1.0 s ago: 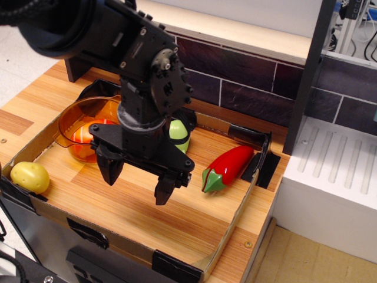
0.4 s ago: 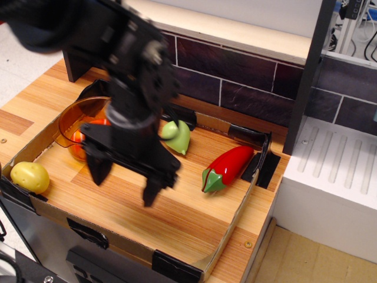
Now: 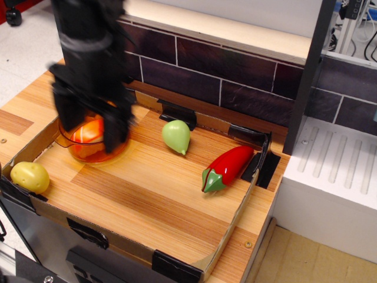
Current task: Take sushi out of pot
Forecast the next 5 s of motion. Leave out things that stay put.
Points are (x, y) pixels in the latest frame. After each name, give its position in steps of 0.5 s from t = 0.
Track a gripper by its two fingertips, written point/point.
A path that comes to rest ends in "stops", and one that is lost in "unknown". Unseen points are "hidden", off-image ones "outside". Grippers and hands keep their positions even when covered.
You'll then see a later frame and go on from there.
salmon sushi: (95, 137) (95, 137) (95, 137) (95, 137) (95, 137) (95, 135) (90, 124) (89, 117) (106, 183) (115, 202) (120, 206)
black robot gripper: (68, 130)/(112, 152) (59, 98)/(89, 116) (67, 94)/(93, 113) (80, 114)/(104, 132) (83, 121)/(107, 139) (87, 128)/(106, 142) (87, 119)/(104, 131) (85, 109)/(105, 123) (105, 179)/(124, 194) (111, 198)/(130, 220) (110, 200)/(131, 231)

